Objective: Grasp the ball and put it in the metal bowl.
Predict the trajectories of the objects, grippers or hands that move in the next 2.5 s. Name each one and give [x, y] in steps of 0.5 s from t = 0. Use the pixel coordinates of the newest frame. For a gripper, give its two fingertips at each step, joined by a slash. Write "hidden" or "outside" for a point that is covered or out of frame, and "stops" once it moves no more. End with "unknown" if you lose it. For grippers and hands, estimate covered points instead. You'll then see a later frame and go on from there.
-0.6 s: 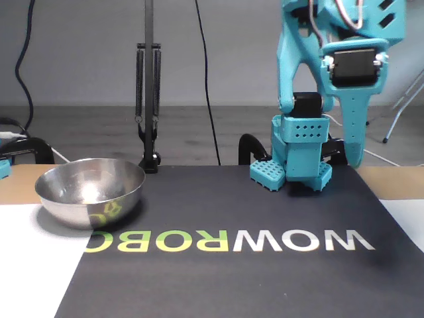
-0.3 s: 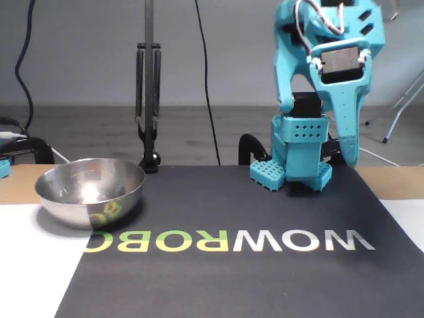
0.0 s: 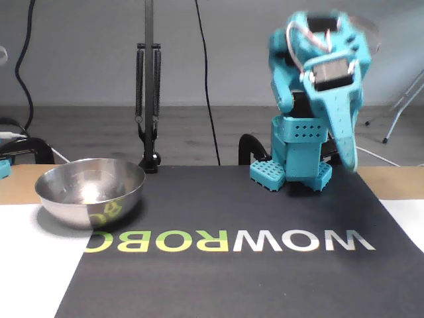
gripper: [351, 164]/[351, 164] [338, 193]/[338, 193] [328, 207]/[328, 207] stops

